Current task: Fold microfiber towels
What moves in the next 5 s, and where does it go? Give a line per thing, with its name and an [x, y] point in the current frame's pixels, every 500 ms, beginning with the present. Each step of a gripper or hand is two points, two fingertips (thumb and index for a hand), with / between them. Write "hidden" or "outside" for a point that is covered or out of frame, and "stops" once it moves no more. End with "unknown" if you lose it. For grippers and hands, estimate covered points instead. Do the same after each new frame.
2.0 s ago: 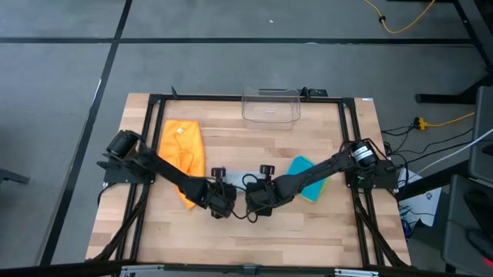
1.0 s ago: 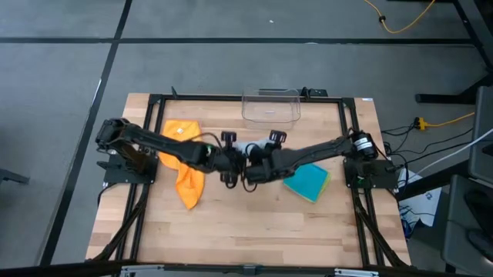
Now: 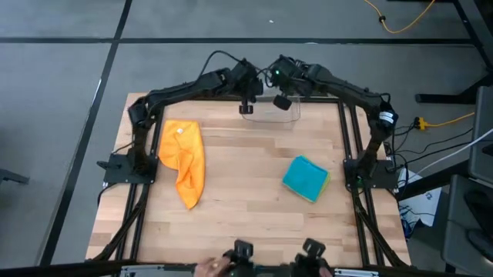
light gray-blue towel: [264, 92] [264, 94] [265, 100] [265, 106] [266, 113] stops
hand on the left: [225, 269]/[229, 259] [224, 258]/[228, 246] [226, 260]/[231, 249] [226, 261]/[232, 250] [226, 268]/[231, 259] outside outside outside outside outside outside
hand on the right: [317, 275]/[322, 269] [312, 261]/[313, 249] [311, 263]/[312, 253] [312, 268]/[316, 259] outside outside outside outside outside outside outside
robot's left gripper: [257, 92]/[257, 92] [256, 93]/[256, 93] [257, 100]/[257, 100] [255, 103]/[255, 104] [255, 114]/[255, 118] [249, 103]/[249, 108] [219, 122]/[220, 128] [241, 149]/[240, 155] [284, 168]/[282, 173] [287, 177]/[285, 182] [284, 183]/[281, 188]
robot's right gripper: [286, 85]/[286, 84] [281, 90]/[282, 89] [282, 96]/[282, 95] [279, 103]/[279, 102] [283, 119]/[285, 115] [285, 113]/[288, 109] [291, 129]/[294, 124] [308, 176]/[312, 172] [305, 187]/[309, 182] [315, 193]/[319, 187] [312, 200]/[315, 194]

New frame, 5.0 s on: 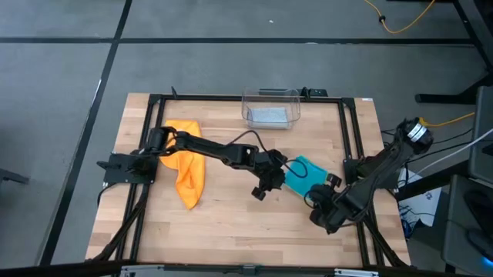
teal towel: [306, 178] [305, 178] [305, 177] [305, 177] [306, 177] [305, 177] [301, 177] [298, 179] [295, 174] [289, 163] [282, 147]
robot's left gripper: [284, 183]/[281, 188] [287, 183]/[284, 187] [288, 178]/[285, 183] [287, 179]/[284, 186] [289, 179]/[286, 185] [287, 178]/[287, 179] [286, 169]/[286, 169] [283, 185]/[283, 185] [283, 183]/[283, 183] [283, 179]/[283, 179] [279, 135]/[279, 135]
robot's right gripper: [312, 200]/[315, 194] [308, 203]/[311, 198] [307, 202]/[310, 197] [311, 201]/[314, 196] [310, 202]/[313, 198] [310, 201]/[310, 201] [311, 190]/[311, 190] [311, 199]/[312, 198] [310, 200]/[312, 197] [312, 190]/[312, 190] [302, 144]/[303, 144]

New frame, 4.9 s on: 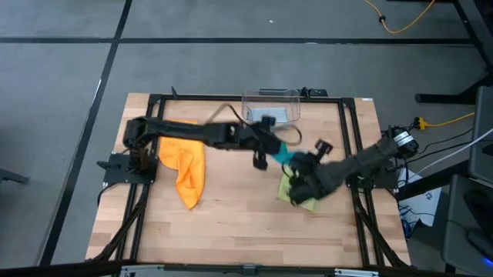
teal towel: [285, 154] [272, 121] [262, 94] [264, 93] [265, 93] [265, 102] [266, 107] [267, 112] stops
hand on the left: outside outside [216, 266]/[222, 257] [223, 252]/[229, 241] [222, 249]/[227, 238] [224, 262]/[229, 252] [221, 269]/[226, 261] [220, 275]/[224, 267] outside outside outside
robot's left gripper: [282, 145]/[282, 145] [266, 105]/[266, 105] [254, 85]/[254, 85] [262, 86]/[262, 86] [258, 85]/[258, 85] [257, 102]/[257, 102] [256, 115]/[256, 117] [252, 109]/[252, 115] [253, 136]/[253, 141] [279, 172]/[276, 178] [287, 195]/[284, 201]
robot's right gripper: [303, 155]/[303, 155] [294, 107]/[295, 107] [280, 85]/[280, 85] [282, 78]/[282, 78] [281, 79]/[281, 78] [283, 96]/[283, 95] [283, 115]/[284, 112] [293, 117]/[294, 114] [308, 146]/[309, 143] [314, 190]/[316, 187] [309, 204]/[309, 201]

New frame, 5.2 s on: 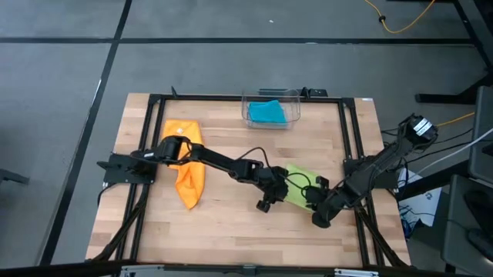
lime green towel: [300, 186] [300, 187] [300, 187] [298, 185] [297, 180] [296, 178] [299, 173] [287, 151] [270, 108] [263, 92] [265, 91]
robot's left gripper: [286, 196]/[283, 202] [283, 190]/[281, 196] [283, 189]/[281, 195] [279, 190]/[278, 196] [279, 189]/[278, 195] [279, 188]/[278, 194] [283, 183]/[283, 183] [278, 154]/[278, 154] [263, 104]/[263, 104] [256, 86]/[256, 86] [260, 87]/[260, 87]
robot's right gripper: [307, 207]/[307, 203] [304, 215]/[305, 206] [300, 213]/[302, 204] [300, 209]/[302, 199] [303, 201]/[305, 192] [308, 196]/[310, 191] [309, 191]/[309, 190] [304, 155]/[304, 155] [283, 105]/[283, 105] [273, 87]/[273, 87] [280, 82]/[280, 82]

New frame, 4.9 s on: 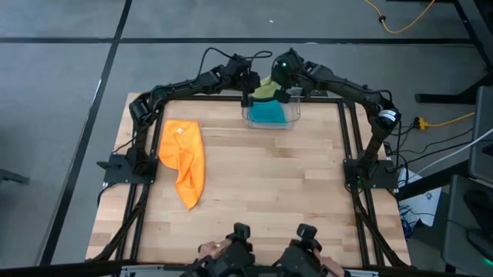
lime green towel: [265, 88] [267, 99] [267, 108] stops
orange towel: [183, 159] [183, 159] [183, 159] [183, 159] [183, 159] [199, 163] [209, 165] stops
hand on the left: [223, 252]/[230, 242] [223, 269]/[230, 260] [221, 274]/[225, 268] outside outside outside outside outside outside outside outside
hand on the right: [313, 261]/[315, 250] [313, 273]/[316, 265] outside outside outside outside outside outside outside outside outside
robot's left gripper: [261, 86]/[261, 86] [259, 103]/[259, 103] [256, 115]/[256, 119] [241, 110]/[242, 115] [201, 145]/[201, 150] [197, 172]/[199, 176] [245, 183]/[246, 186] [200, 189]/[200, 194] stops
robot's right gripper: [279, 79]/[279, 79] [282, 100]/[282, 99] [285, 121]/[286, 116] [288, 132]/[289, 127] [284, 152]/[284, 146] [281, 163]/[280, 157] [294, 174]/[294, 167] [252, 195]/[251, 187] [245, 204]/[243, 198] [247, 208]/[244, 202] [244, 205]/[243, 199]

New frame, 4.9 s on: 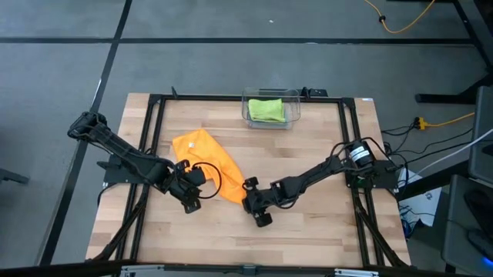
orange towel: [210, 165] [210, 163] [217, 167] [227, 176] [230, 178] [230, 178] [230, 179] [232, 181] [240, 167] [241, 156] [243, 146]
robot's left gripper: [200, 186]/[201, 191] [202, 185]/[203, 190] [215, 187]/[216, 192] [236, 182]/[237, 186] [238, 173]/[239, 177] [235, 175]/[237, 180] [236, 181]/[237, 186] [237, 190]/[237, 190] [229, 163]/[229, 163] [216, 119]/[216, 119] [216, 122]/[216, 122]
robot's right gripper: [245, 206]/[244, 200] [246, 197]/[246, 197] [262, 201]/[262, 201] [272, 213]/[272, 213] [273, 214]/[273, 214] [274, 214]/[274, 214] [274, 214]/[274, 214] [274, 212]/[274, 212] [273, 176]/[273, 176] [284, 128]/[284, 128] [279, 131]/[279, 131]

